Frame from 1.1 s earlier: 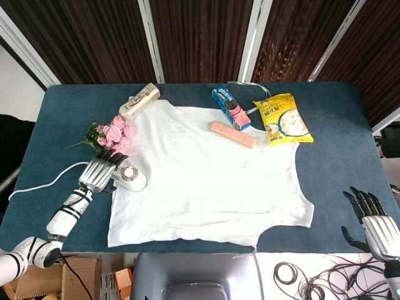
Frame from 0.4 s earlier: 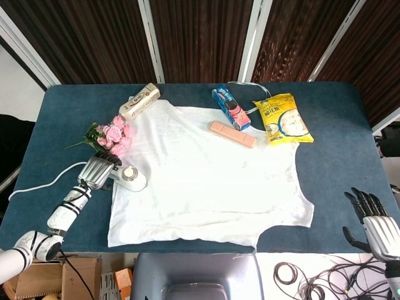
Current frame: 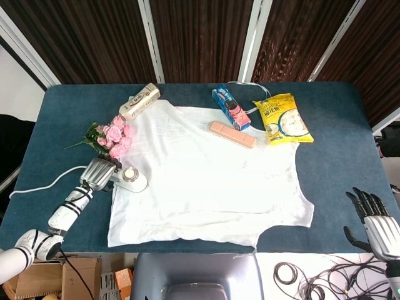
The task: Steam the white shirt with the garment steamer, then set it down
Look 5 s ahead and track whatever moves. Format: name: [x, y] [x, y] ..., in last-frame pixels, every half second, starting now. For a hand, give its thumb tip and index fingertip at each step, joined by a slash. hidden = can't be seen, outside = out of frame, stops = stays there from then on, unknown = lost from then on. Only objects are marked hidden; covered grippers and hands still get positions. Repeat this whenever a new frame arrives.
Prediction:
white handheld garment steamer: [122, 176] [121, 178] [124, 179] [127, 180] [131, 182] [129, 176] [142, 173] [155, 176] [148, 174] [142, 171] [148, 179]
left robot hand: [112, 187]/[121, 168] [114, 185]/[121, 169] [116, 184]/[122, 171] [119, 186]/[125, 173] [126, 188]/[127, 175] [128, 184]/[122, 170] [142, 181]/[135, 167] [157, 184]/[150, 169] [149, 183]/[143, 168] [143, 182]/[136, 165] [148, 190]/[142, 172]
right robot hand: [345, 227]/[346, 193] [346, 227]/[347, 193] [347, 228]/[348, 193] [348, 229]/[350, 194] [348, 229]/[350, 195] [346, 230]/[347, 195] [344, 231]/[343, 196] [344, 232]/[342, 197] stops

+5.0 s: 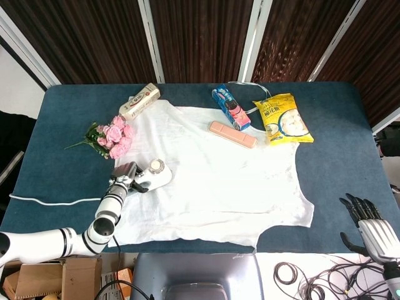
white handheld garment steamer: [148, 179] [152, 196] [139, 177] [139, 177] [147, 187] [122, 184] [95, 180] [101, 181] stops
left robot hand: [148, 190]/[142, 172] [152, 206]/[149, 188] [140, 187]/[133, 170] [141, 187]/[134, 170] [147, 198]/[143, 180] [122, 195]/[116, 176] [96, 192]/[89, 173] [97, 199]/[96, 175] [99, 200]/[97, 168] [86, 206]/[80, 166] [66, 216]/[50, 173]

